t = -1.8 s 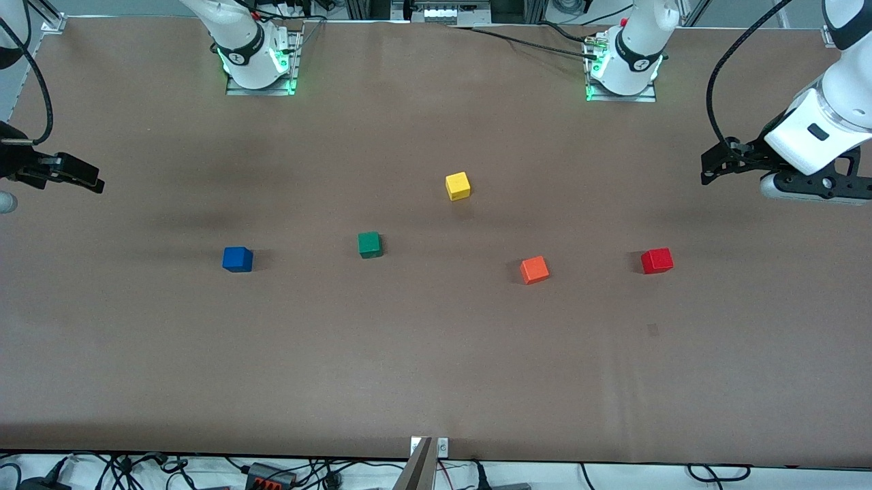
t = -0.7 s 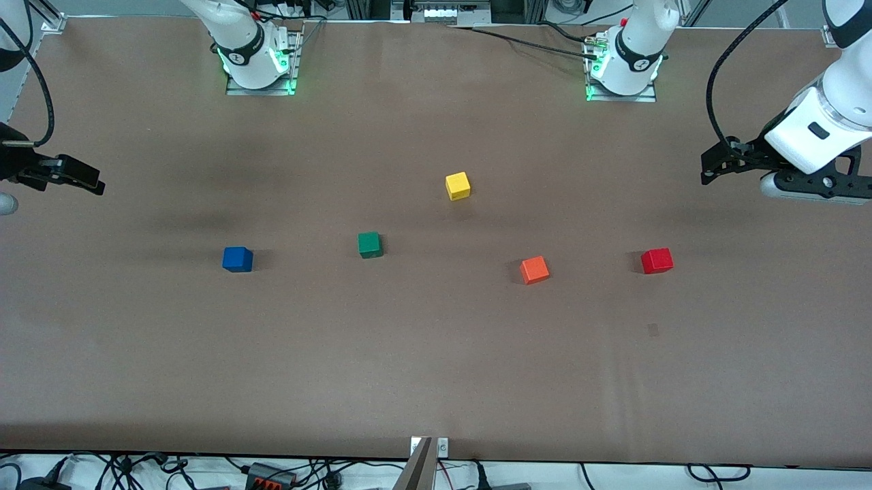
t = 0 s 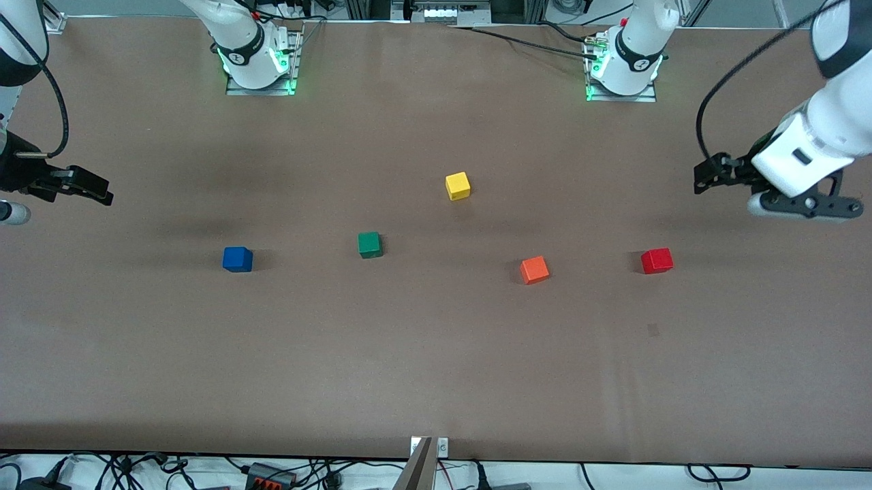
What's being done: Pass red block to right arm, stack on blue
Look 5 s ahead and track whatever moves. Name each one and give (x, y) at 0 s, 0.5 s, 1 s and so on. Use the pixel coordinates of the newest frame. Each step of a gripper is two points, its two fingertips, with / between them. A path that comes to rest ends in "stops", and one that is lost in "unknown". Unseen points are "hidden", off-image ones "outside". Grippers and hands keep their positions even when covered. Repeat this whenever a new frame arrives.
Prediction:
red block: (657, 260) (657, 260) (657, 260) (657, 260) (657, 260) (663, 259) (672, 250) (606, 241) (540, 231) (474, 224) (411, 221)
robot's left gripper: (697, 189)/(749, 194) (700, 239)/(746, 240) (664, 267)/(702, 267) (643, 264)/(679, 265) (643, 263)/(666, 263) (651, 262)/(673, 263) (664, 250)/(690, 253) (603, 225)/(625, 237) (532, 208)/(541, 235) (471, 209)/(469, 240) (406, 208)/(409, 239)
robot's right gripper: (57, 197)/(108, 201) (59, 198)/(110, 201) (75, 201)/(125, 204) (79, 199)/(129, 201) (82, 197)/(131, 199) (101, 198)/(147, 199) (190, 207)/(223, 203) (260, 214)/(276, 213) (307, 215)/(309, 218) (329, 211)/(323, 218) (348, 216)/(339, 218)

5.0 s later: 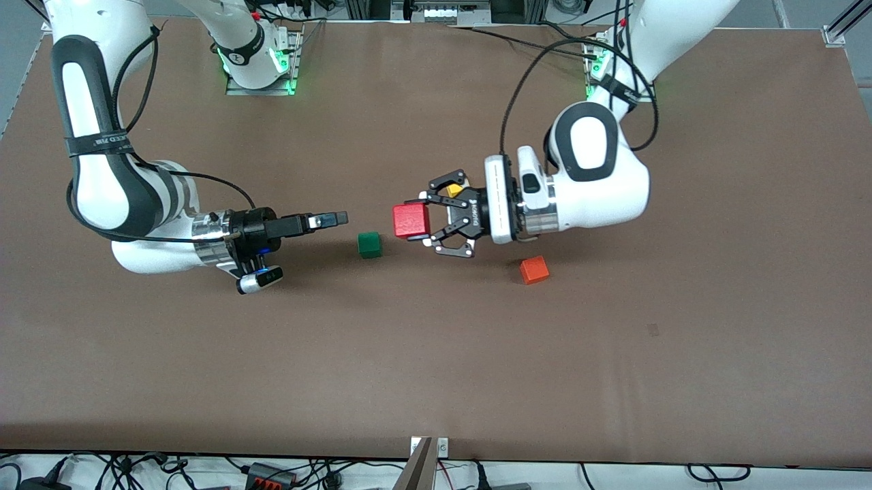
red block: (410, 220) (395, 220) (388, 220) (390, 220) (390, 221) (390, 223) (376, 224) (317, 234) (256, 243) (215, 247) (220, 250)
robot's left gripper: (405, 208)/(408, 239) (381, 205)/(385, 234) (383, 209)/(387, 238) (383, 209)/(387, 238) (383, 210)/(388, 239) (385, 206)/(390, 243) (395, 202)/(401, 253) (440, 205)/(439, 256) (507, 206)/(504, 252) (557, 218)/(569, 259) (620, 222)/(652, 255)
robot's right gripper: (348, 216)/(339, 218) (364, 223)/(353, 223) (384, 212)/(377, 211) (396, 213)/(388, 213) (397, 217)/(393, 216) (397, 217)/(393, 216) (382, 221)/(382, 218) (344, 228)/(354, 223) (251, 239)/(270, 234) (196, 249)/(220, 246) (210, 248)/(233, 247)

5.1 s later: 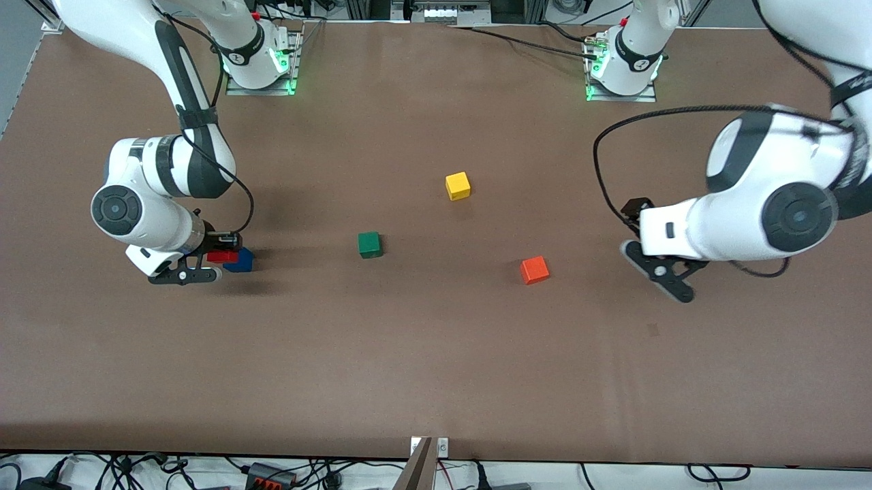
robot's left gripper: (627, 220)/(663, 251) (670, 194)/(721, 215) (714, 216)/(771, 223) (715, 195)/(771, 199) (706, 190)/(761, 196) (702, 187)/(755, 193) stops
robot's right gripper: (211, 249)/(234, 248) (213, 252)/(235, 251) (216, 249)/(238, 248) (217, 247)/(238, 247) (216, 247)/(238, 248) (208, 249)/(240, 251) (171, 237)/(215, 239) (115, 236)/(166, 240) (83, 232)/(136, 239) (30, 222)/(84, 226) (42, 200)/(95, 203)

